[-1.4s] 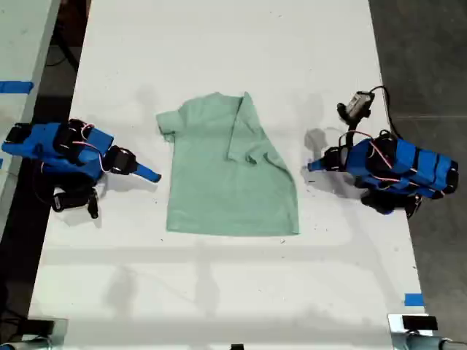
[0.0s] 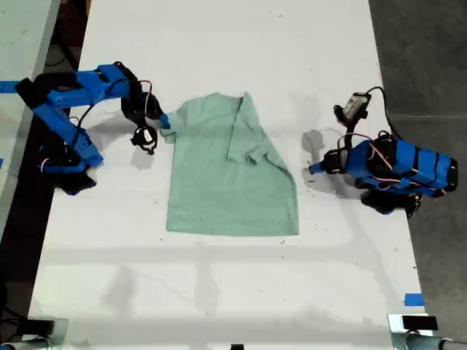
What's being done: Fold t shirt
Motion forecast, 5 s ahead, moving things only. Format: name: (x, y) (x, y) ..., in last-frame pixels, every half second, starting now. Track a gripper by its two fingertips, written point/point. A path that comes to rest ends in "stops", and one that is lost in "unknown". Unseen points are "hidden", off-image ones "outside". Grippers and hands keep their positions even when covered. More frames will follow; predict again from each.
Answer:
robot's left gripper: (153, 124)/(165, 123) (158, 124)/(158, 124) (185, 106)/(185, 106) (154, 115)/(167, 111) (155, 122)/(162, 121) (159, 122)/(159, 122) (205, 105)/(206, 105) (215, 146)/(222, 147) (206, 103)/(215, 101) (163, 135)/(163, 135) (162, 158)/(166, 155)

